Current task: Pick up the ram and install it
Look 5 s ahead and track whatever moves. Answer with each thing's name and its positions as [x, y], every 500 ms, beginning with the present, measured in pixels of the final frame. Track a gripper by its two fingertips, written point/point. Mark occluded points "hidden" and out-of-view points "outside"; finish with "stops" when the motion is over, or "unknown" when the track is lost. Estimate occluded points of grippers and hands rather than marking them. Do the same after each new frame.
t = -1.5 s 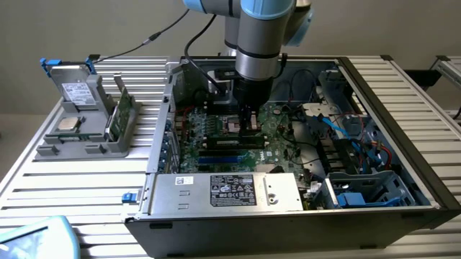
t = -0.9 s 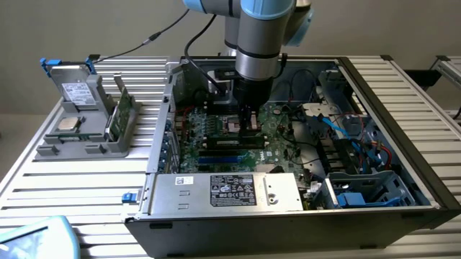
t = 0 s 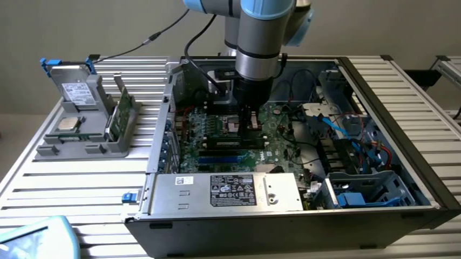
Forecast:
gripper: [242, 135]/[244, 144] [242, 135]/[244, 144] [242, 134]/[244, 143] [241, 134]/[244, 142] [240, 133]/[242, 142] [237, 133]/[239, 142] stops

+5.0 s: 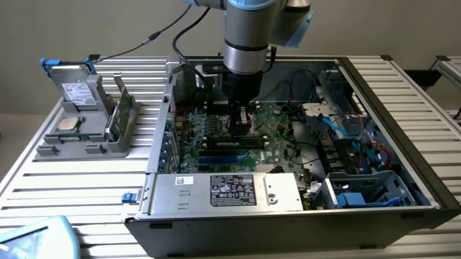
gripper: [234, 132]/[236, 141] [237, 131]/[239, 140] [240, 129]/[243, 138] [244, 129]/[247, 138] [246, 131]/[248, 136] [249, 133]/[249, 134] stops

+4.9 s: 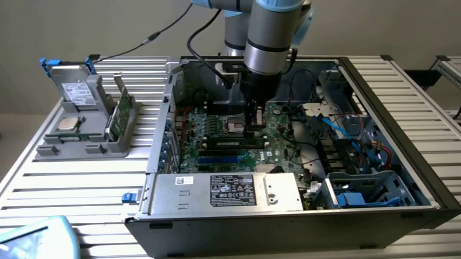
gripper: [248, 136]/[248, 136] [248, 136]/[248, 136] [248, 137]/[248, 137] [248, 137]/[248, 137] [248, 137]/[248, 137] [248, 137]/[248, 137] [245, 137]/[245, 137] [241, 137]/[241, 138] [237, 137]/[237, 138] stops

